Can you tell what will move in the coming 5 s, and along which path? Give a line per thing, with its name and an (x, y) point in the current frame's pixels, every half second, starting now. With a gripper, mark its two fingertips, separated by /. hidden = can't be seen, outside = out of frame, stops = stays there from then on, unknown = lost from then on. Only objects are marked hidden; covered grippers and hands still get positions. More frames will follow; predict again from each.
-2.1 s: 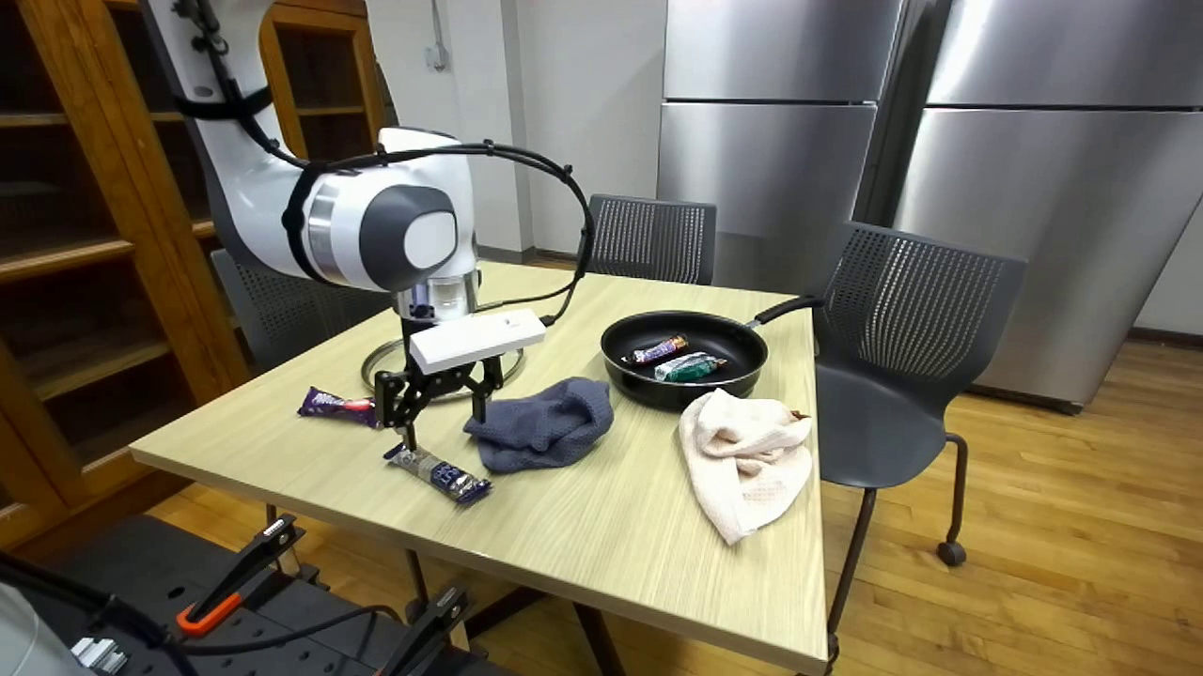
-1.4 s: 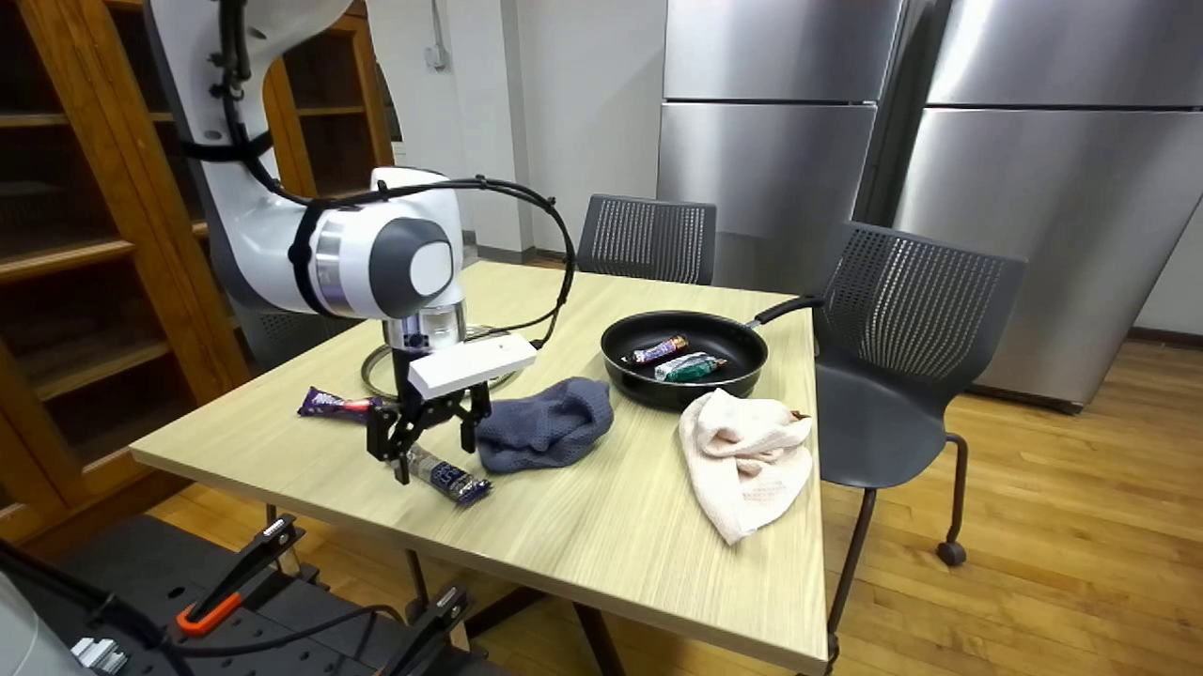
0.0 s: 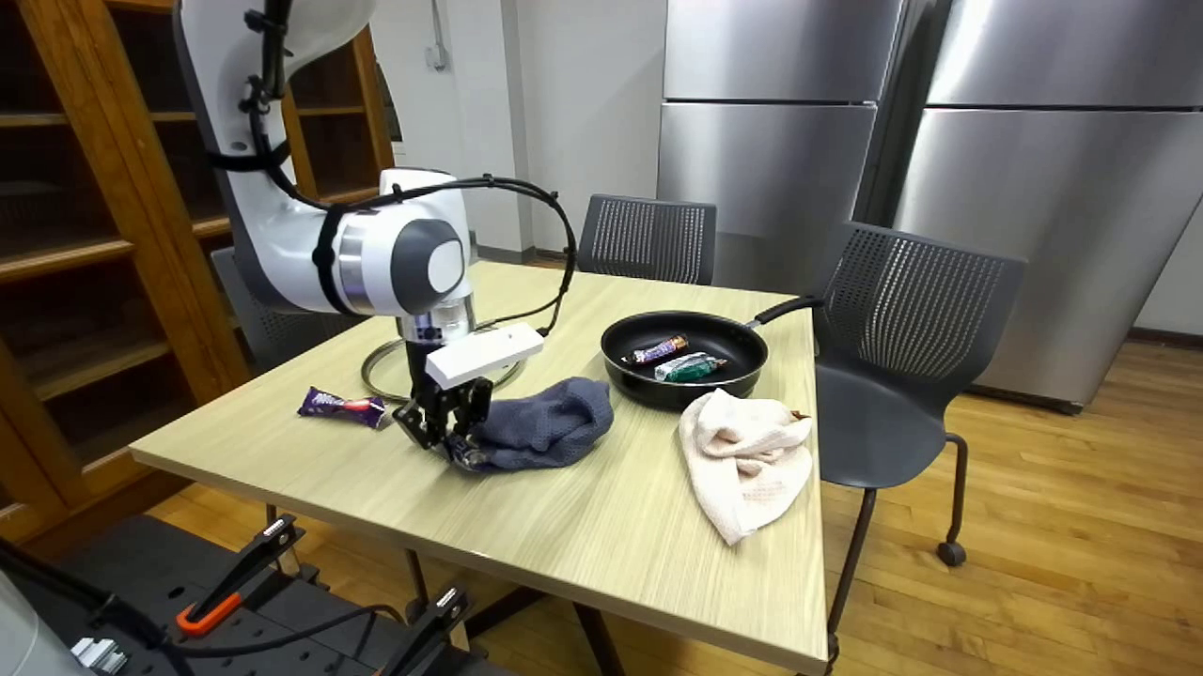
dark blue wrapped snack bar: (453, 445) (482, 379) (553, 317) (598, 306) (643, 294) (666, 303) (686, 314) (706, 328) (724, 368) stops
gripper: (455, 454)/(447, 458) (491, 394)/(483, 398) (551, 323)/(544, 326) (614, 284)/(606, 286) (649, 294)/(641, 293) (673, 307)/(666, 305) (701, 326)/(695, 323) (712, 335)/(706, 332) (717, 343)/(694, 331) (698, 323)/(648, 308) (626, 318)/(571, 314)

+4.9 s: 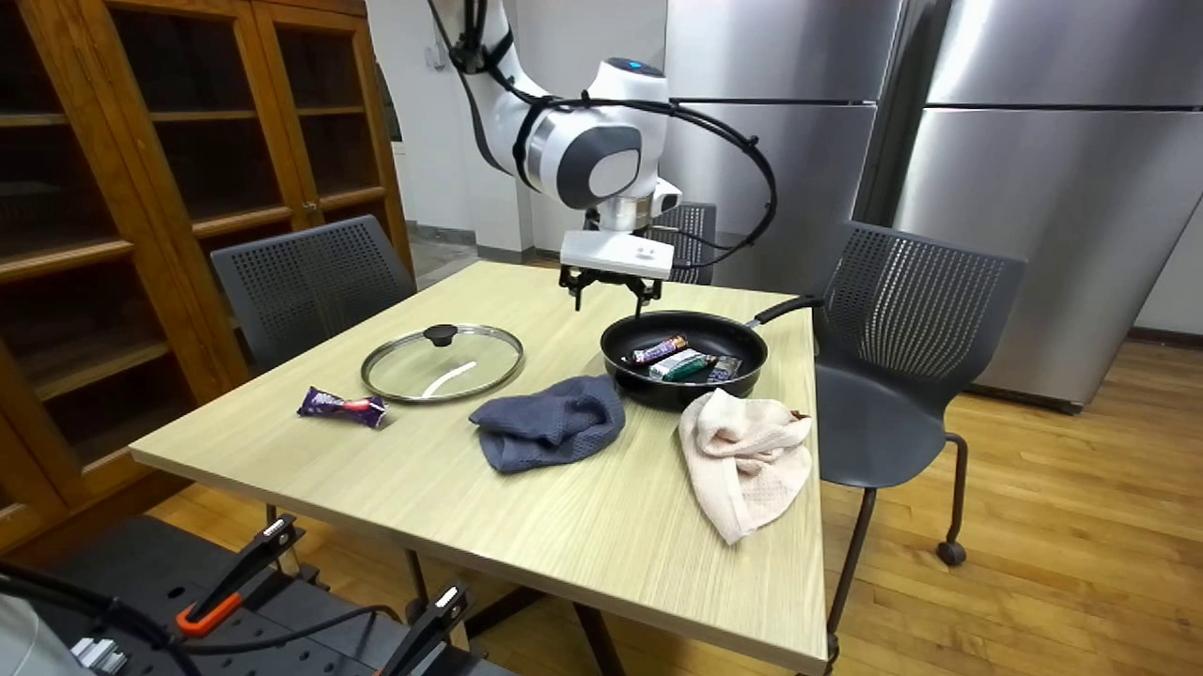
gripper: (637, 316)/(582, 311) (548, 342)/(491, 348) (456, 365)/(398, 383) (387, 375)/(335, 404) (382, 379)/(331, 408) (378, 381)/(330, 412) (354, 378)/(315, 412) (335, 379)/(302, 412) (333, 398)/(301, 428) (334, 402)/(313, 422) (319, 409)/(309, 419)

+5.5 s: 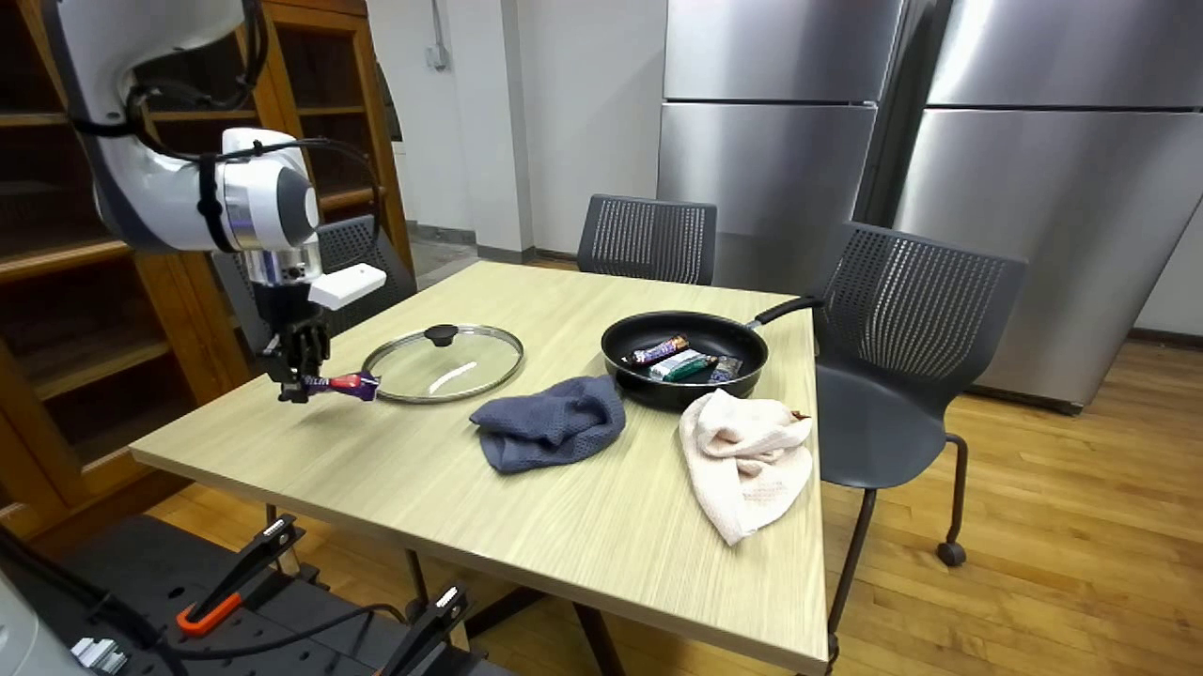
purple and red candy bar: (336, 385) (381, 352) (449, 338) (523, 325) (596, 313) (651, 304) (659, 319) (654, 347) stops
gripper: (311, 392)/(301, 401) (356, 355)/(345, 363) (429, 336)/(416, 344) (507, 322)/(494, 330) (593, 304)/(579, 310) (638, 295)/(624, 300) (653, 299)/(636, 304) (652, 282)/(614, 295) (595, 281)/(557, 296) (508, 285)/(474, 303) (504, 286)/(470, 304)

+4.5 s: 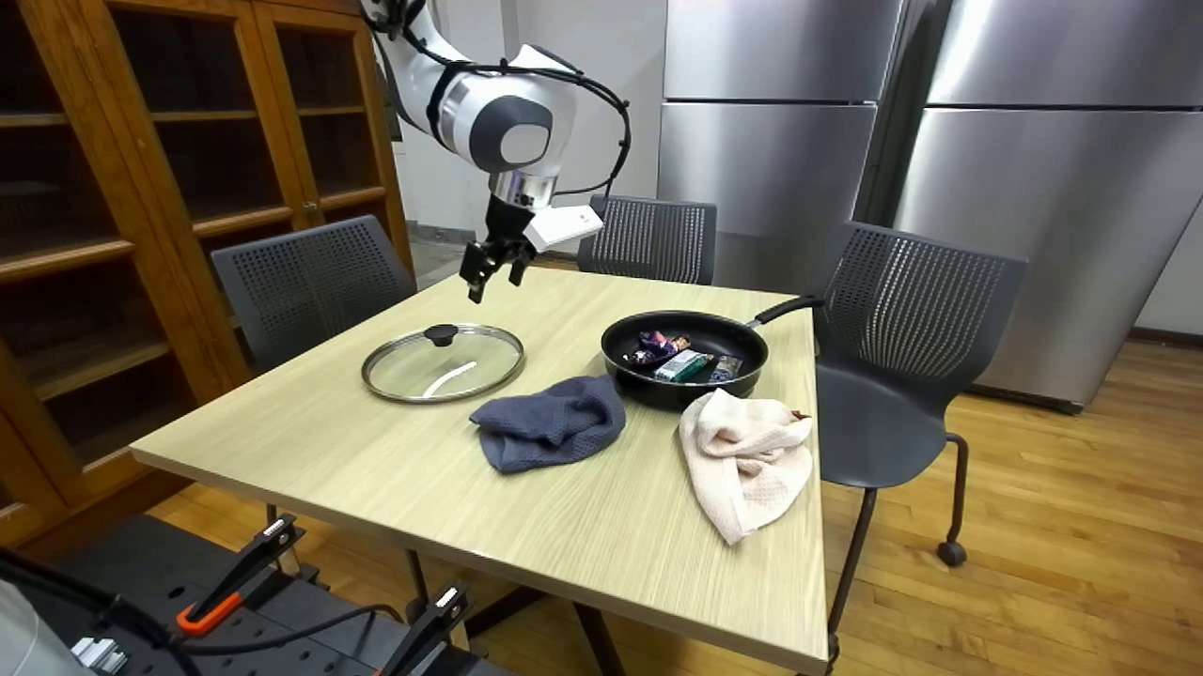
gripper: (512, 285)/(478, 303) (504, 286)/(470, 304) (502, 288)/(468, 305) (467, 290)/(421, 300) (448, 297)/(393, 301) (455, 311)/(402, 315) (455, 312)/(402, 316) (463, 317)/(410, 321) (465, 324)/(414, 328) stops

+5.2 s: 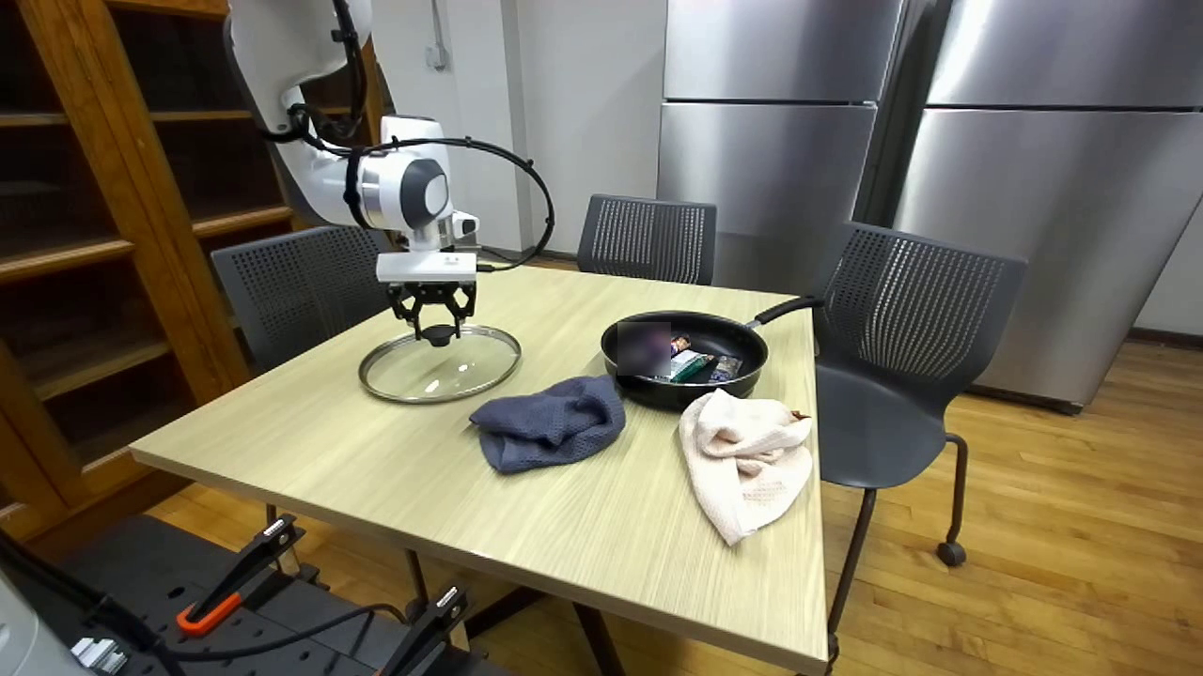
glass lid with black knob: (440, 362) (440, 362) (440, 361) (454, 332) (486, 311) (532, 307) (581, 310) (629, 316) (654, 322) (673, 329) (684, 334)
gripper: (457, 336)/(421, 338) (456, 336)/(422, 338) (456, 334)/(422, 337) (468, 306)/(433, 308) (502, 284)/(466, 284) (555, 281)/(520, 277) (598, 286)/(563, 279) (650, 295)/(616, 284) (689, 301)/(656, 289) (705, 310)/(675, 296) (704, 315)/(675, 300)

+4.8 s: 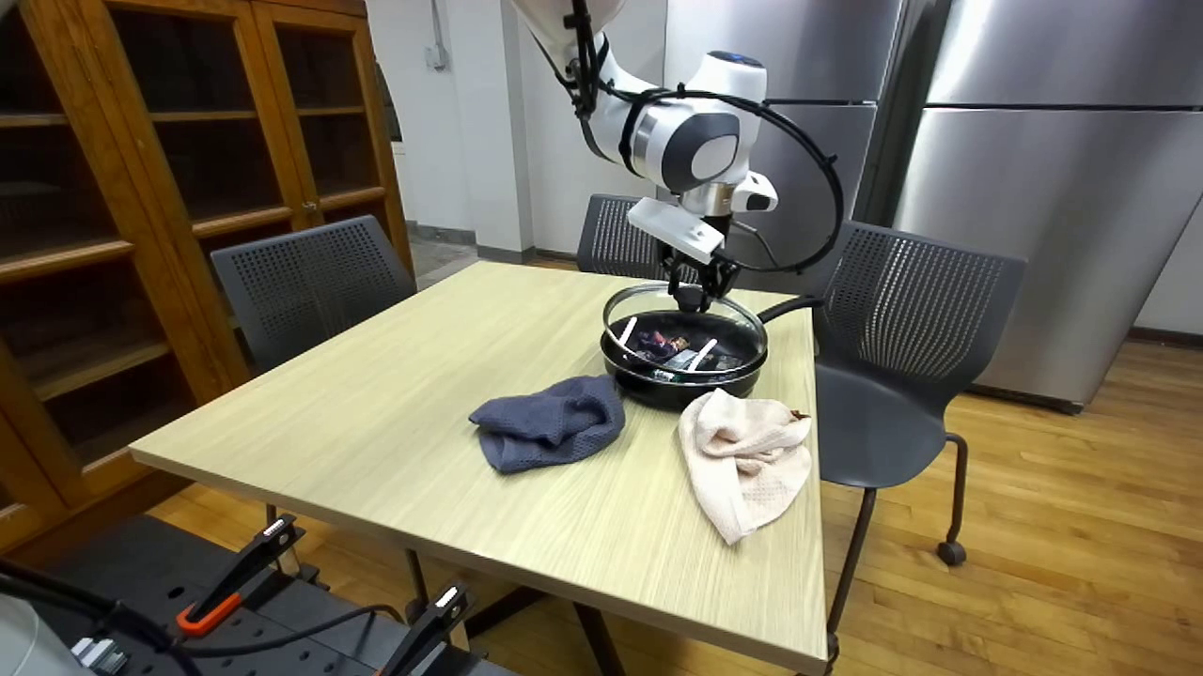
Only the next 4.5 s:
gripper: (704, 313)/(675, 298) (703, 316)/(674, 301) (703, 319)/(675, 304) (713, 292)/(671, 272) (704, 277)/(661, 258) (675, 272)/(628, 255) (633, 282)/(580, 271) (588, 302)/(531, 294) (562, 301)/(504, 294) (560, 300)/(501, 293)

